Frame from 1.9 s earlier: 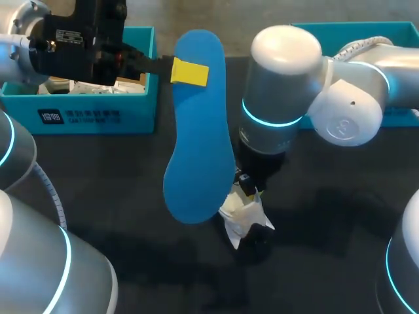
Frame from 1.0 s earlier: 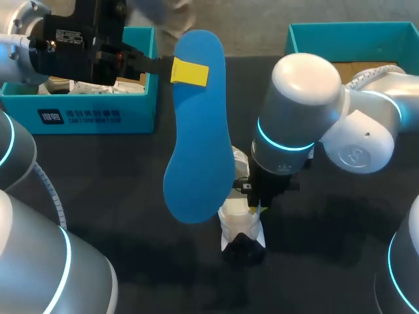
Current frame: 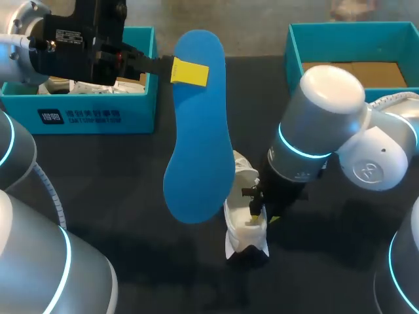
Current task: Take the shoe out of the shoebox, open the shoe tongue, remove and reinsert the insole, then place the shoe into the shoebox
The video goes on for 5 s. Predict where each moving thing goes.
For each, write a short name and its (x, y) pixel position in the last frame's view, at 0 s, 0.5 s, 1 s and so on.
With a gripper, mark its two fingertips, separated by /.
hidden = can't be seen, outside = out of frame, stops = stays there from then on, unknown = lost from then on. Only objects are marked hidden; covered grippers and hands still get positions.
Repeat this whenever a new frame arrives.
black and blue insole: (200, 130) (200, 130) (200, 130) (200, 130) (200, 130) (200, 130) (200, 130) (200, 130) (191, 80) (184, 51) (180, 51)
robot's left gripper: (208, 76)/(208, 76) (208, 76)/(208, 76) (208, 76)/(208, 76) (208, 76)/(208, 76) (208, 76)/(208, 76) (208, 76)/(208, 76) (208, 76)/(208, 76) (208, 76)/(208, 76) (190, 30)/(190, 30) (189, 17)/(188, 19) (183, 25)/(182, 28)
robot's right gripper: (255, 219)/(267, 220) (246, 211)/(282, 215) (264, 200)/(296, 206) (273, 189)/(301, 203) (292, 180)/(314, 201) (300, 172)/(317, 197) (303, 164)/(315, 191) (303, 161)/(310, 187) stops

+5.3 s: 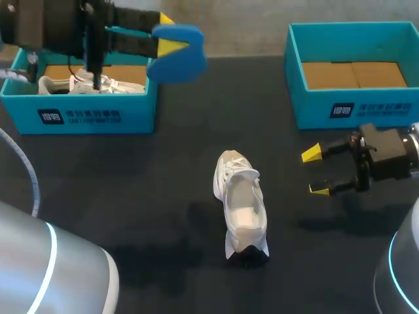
black and blue insole: (177, 54) (195, 67) (200, 90) (201, 104) (202, 113) (196, 118) (198, 130) (199, 136) (199, 140) (203, 140) (206, 137)
robot's left gripper: (189, 41)/(188, 45) (203, 69)/(202, 72) (210, 94)/(210, 97) (210, 114)/(210, 116) (209, 119)/(209, 121) (201, 125)/(201, 127) (206, 153)/(206, 153) (207, 165)/(207, 165) (202, 171)/(202, 171) (206, 164)/(206, 165) (208, 161)/(208, 161)

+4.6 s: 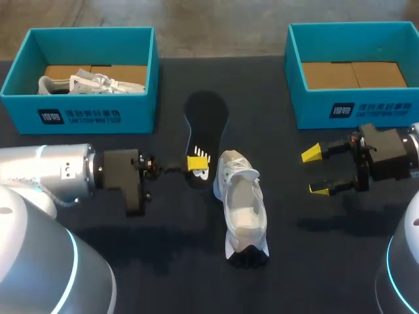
robot's right gripper: (303, 161)/(310, 188) (294, 148)/(302, 176) (272, 125)/(281, 154) (261, 111)/(268, 141) (258, 111)/(265, 141) (229, 108)/(235, 137) (213, 106)/(220, 129) (210, 115)/(214, 127) (209, 118)/(212, 126) (210, 122)/(210, 124) (209, 125)/(210, 126)

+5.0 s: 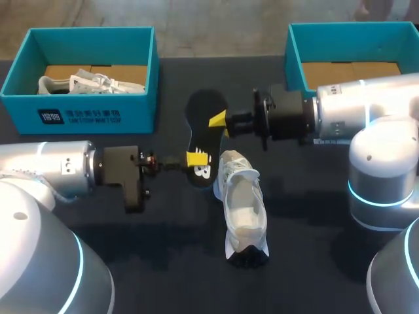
black and blue insole: (205, 137) (209, 143) (210, 145) (210, 147) stops
robot's left gripper: (206, 159)/(206, 162) (186, 150)/(180, 160) (162, 128)/(149, 142) (161, 101)/(142, 115) (172, 75)/(146, 87) (186, 79)/(151, 89) (209, 74)/(170, 80) (230, 57)/(189, 63) (219, 60)/(180, 75) (203, 69)/(172, 93) (190, 77)/(169, 103)
robot's right gripper: (209, 125)/(210, 126) (213, 132)/(213, 133) (215, 139)/(215, 140) stops

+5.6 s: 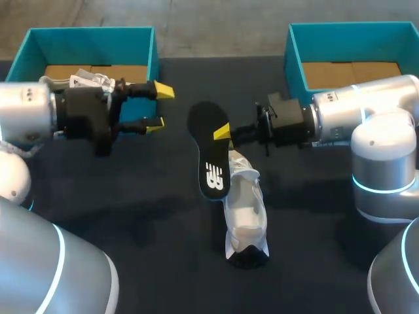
robot's left gripper: (171, 95)/(162, 121) (152, 103)/(149, 129) (145, 113)/(145, 140) (142, 132)/(145, 158) (148, 126)/(152, 151) (150, 123)/(155, 149) (163, 114)/(168, 140) (183, 112)/(187, 138) (194, 111)/(197, 134) (204, 117)/(205, 131) (211, 119)/(212, 131)

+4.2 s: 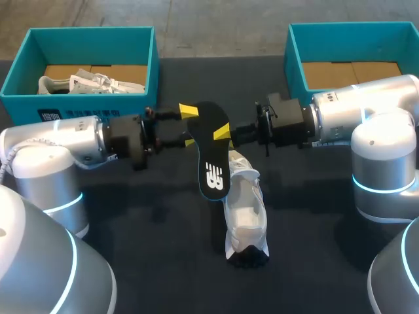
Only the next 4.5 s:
black and blue insole: (211, 149) (211, 149) (211, 149) (211, 149) (210, 150) (209, 153) (208, 155) (200, 165) (193, 180) (188, 194)
robot's left gripper: (198, 113)/(200, 134) (207, 118)/(208, 130) (213, 119)/(214, 130) (216, 120)/(217, 131) (215, 124)/(216, 133) (215, 129)/(215, 131) (215, 127)/(215, 129) (203, 140)/(203, 142) (192, 160)/(192, 161) (193, 163)/(193, 165)
robot's right gripper: (214, 138)/(215, 139) (214, 138)/(215, 139) (214, 138)/(215, 139) (214, 138)/(215, 139) (214, 138)/(215, 139) (214, 139)/(215, 140) (209, 132)/(215, 146) (220, 132)/(240, 156) (250, 144)/(274, 158) (258, 141)/(283, 152)

